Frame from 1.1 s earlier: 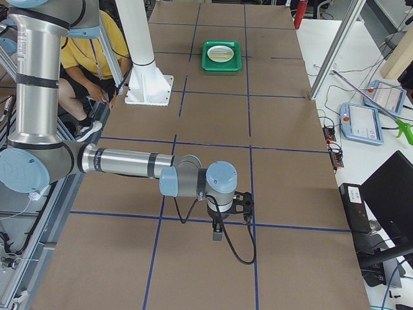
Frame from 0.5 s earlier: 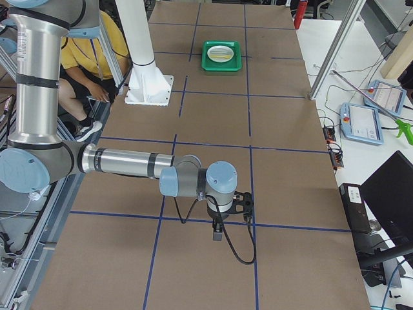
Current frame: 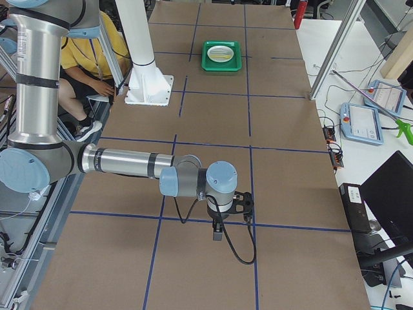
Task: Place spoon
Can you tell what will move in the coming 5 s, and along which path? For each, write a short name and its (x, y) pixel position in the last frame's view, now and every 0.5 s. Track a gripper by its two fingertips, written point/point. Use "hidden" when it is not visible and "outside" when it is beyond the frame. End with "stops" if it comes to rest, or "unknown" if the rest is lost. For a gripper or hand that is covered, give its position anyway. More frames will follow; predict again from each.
right gripper: outside outside outside (223, 56)/(223, 54) (222, 59)/(222, 56) (221, 59)/(221, 57) (221, 60)/(221, 58) (221, 62)/(221, 60) (221, 65)/(221, 63) outside outside

